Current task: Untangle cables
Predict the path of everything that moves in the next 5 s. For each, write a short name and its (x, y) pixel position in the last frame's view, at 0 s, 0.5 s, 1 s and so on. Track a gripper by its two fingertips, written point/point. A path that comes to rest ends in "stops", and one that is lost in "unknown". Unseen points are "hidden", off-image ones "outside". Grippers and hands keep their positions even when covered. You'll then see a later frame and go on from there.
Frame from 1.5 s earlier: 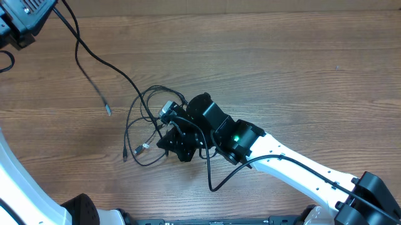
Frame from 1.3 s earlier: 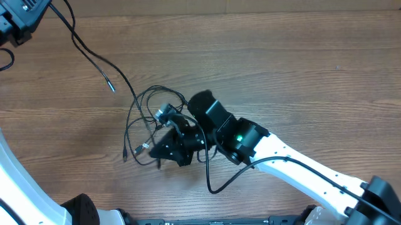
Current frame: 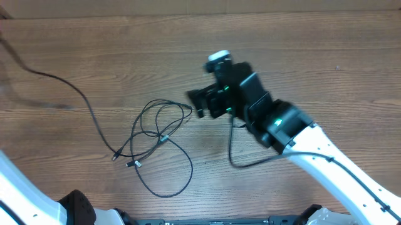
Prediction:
black cable with silver plugs: (53, 97) (20, 114) (29, 106) (42, 119) (48, 129) (46, 125) stops
robot's left gripper: outside outside outside (16, 76)/(16, 76) (32, 102)/(50, 78) (35, 101)/(54, 75) (54, 76)/(78, 56) (98, 66)/(126, 58) (132, 98)/(163, 97) (155, 108)/(185, 114) (170, 124)/(182, 126)
robot's right gripper: (197, 92)/(228, 79) (248, 83)/(281, 84) (248, 88)/(280, 90) (246, 91)/(278, 92) (246, 92)/(277, 93) (246, 92)/(277, 93) (246, 94)/(278, 95) (253, 100)/(285, 105) (286, 102)/(317, 116) stops

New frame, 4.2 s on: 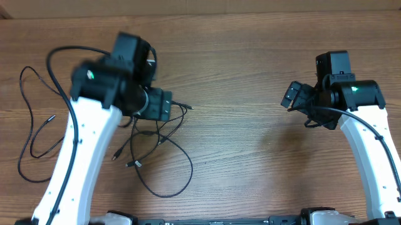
black cable with white tag: (160, 126) (160, 126) (160, 126) (168, 84) (127, 70) (59, 88) (58, 136) stops
plain black USB cable: (157, 148) (157, 148) (157, 148) (157, 139) (158, 136) stops
robot's left gripper: (135, 109)/(168, 111) (160, 116)/(187, 121) (175, 119)/(175, 119) (171, 17)/(171, 17) outside outside outside/(36, 29) (50, 62)/(88, 46) (93, 89)/(128, 77) (114, 138)/(146, 127) (124, 164)/(151, 150)

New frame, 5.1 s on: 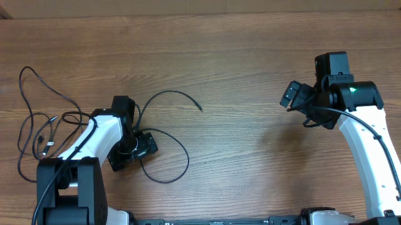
plain black USB cable: (159, 136) (160, 132) (164, 114) (165, 110) (165, 112) (132, 100) (94, 85) (55, 70) (67, 75) (87, 84) (97, 88)
robot's left gripper: (125, 167)/(152, 154) (143, 142)/(143, 142) (157, 101)/(157, 101) (164, 90)/(165, 90) (170, 99)/(175, 99) (177, 111)/(177, 111) (144, 55)/(144, 55) outside outside (2, 56)/(3, 55) (26, 76)/(28, 75)

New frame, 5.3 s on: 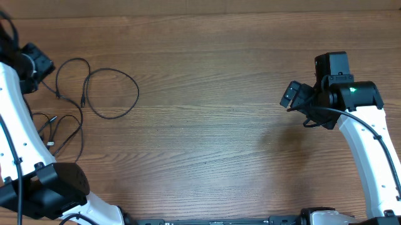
plain black USB cable: (97, 88) (97, 88) (97, 88) (97, 88) (97, 89) (90, 90) (72, 93) (54, 96) (43, 97) stops
robot's left gripper: (40, 80)/(52, 69) (71, 107)/(85, 95) (79, 110)/(94, 97) (86, 109)/(99, 98) (96, 111)/(100, 107) (89, 100)/(89, 100) (21, 79)/(21, 79) outside outside (22, 99)/(32, 80) (106, 68)/(126, 58)
robot's right gripper: (285, 100)/(315, 115) (285, 101)/(315, 116) (285, 101)/(315, 116) (285, 101)/(315, 116) (285, 102)/(315, 117) (285, 102)/(315, 117) (285, 102)/(315, 117) (285, 102)/(315, 117) (285, 102)/(315, 117) (283, 99)/(312, 114) (272, 90)/(299, 105)

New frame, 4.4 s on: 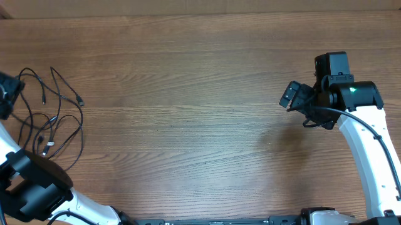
robot's left gripper: (12, 107)/(22, 88) (88, 69)/(106, 57) (147, 84)/(172, 81) (138, 112)/(166, 111) (120, 130)/(151, 129) (102, 149)/(140, 144) (99, 155)/(137, 150) stops
robot's right gripper: (284, 100)/(314, 115) (276, 94)/(304, 109) (245, 88)/(271, 97) (251, 119)/(282, 122) (263, 137)/(296, 139) (274, 141)/(307, 142) (277, 139)/(310, 139) (279, 138)/(313, 138) (282, 134)/(316, 135) (287, 115)/(318, 112) (290, 121)/(320, 116)

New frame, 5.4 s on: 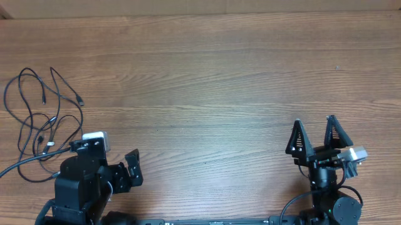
robot's left gripper: (99, 157)/(137, 152) (99, 157)/(137, 152) (99, 157)/(137, 152) (99, 157)/(137, 152) (99, 157)/(137, 152) (99, 157)/(137, 152) (104, 164)/(140, 159) (109, 131)/(145, 133) (100, 123)/(139, 124) (106, 124)/(144, 126) (114, 130)/(149, 133)
robot's right gripper: (299, 122)/(329, 117) (288, 125)/(317, 126) stops

